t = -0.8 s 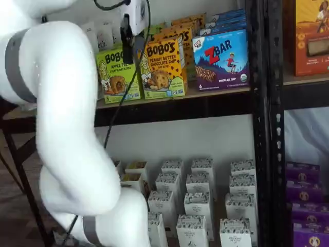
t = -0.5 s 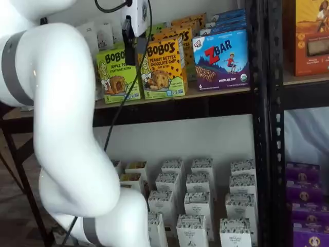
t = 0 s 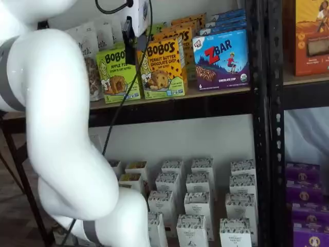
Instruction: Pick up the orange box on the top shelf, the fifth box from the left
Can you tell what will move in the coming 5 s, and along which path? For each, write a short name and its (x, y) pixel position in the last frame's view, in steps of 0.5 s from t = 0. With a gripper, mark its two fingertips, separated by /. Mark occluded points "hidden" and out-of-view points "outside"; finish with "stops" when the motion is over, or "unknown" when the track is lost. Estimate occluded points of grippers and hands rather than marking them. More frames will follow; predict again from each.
gripper: (132, 62)/(142, 49) (137, 52)/(147, 36) (146, 47)/(154, 30) (153, 49)/(161, 32) (158, 53)/(164, 37) (158, 59)/(165, 42) (159, 61)/(165, 46) (160, 62)/(165, 48) (161, 60)/(165, 50) stops

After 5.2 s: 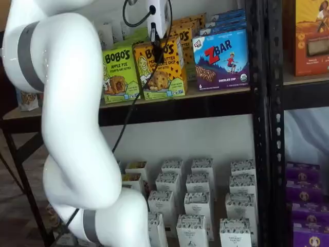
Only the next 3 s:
orange Bobo's peanut butter chocolate chip box: (161, 68) (161, 68) (160, 67) (150, 66) (140, 67) (133, 73) (130, 78)
gripper: (162, 58)/(164, 52) (160, 58)/(163, 52) (159, 57)/(162, 51) (152, 52)/(155, 47) (138, 53)/(142, 48) (131, 59)/(135, 53) (128, 67)/(132, 60)

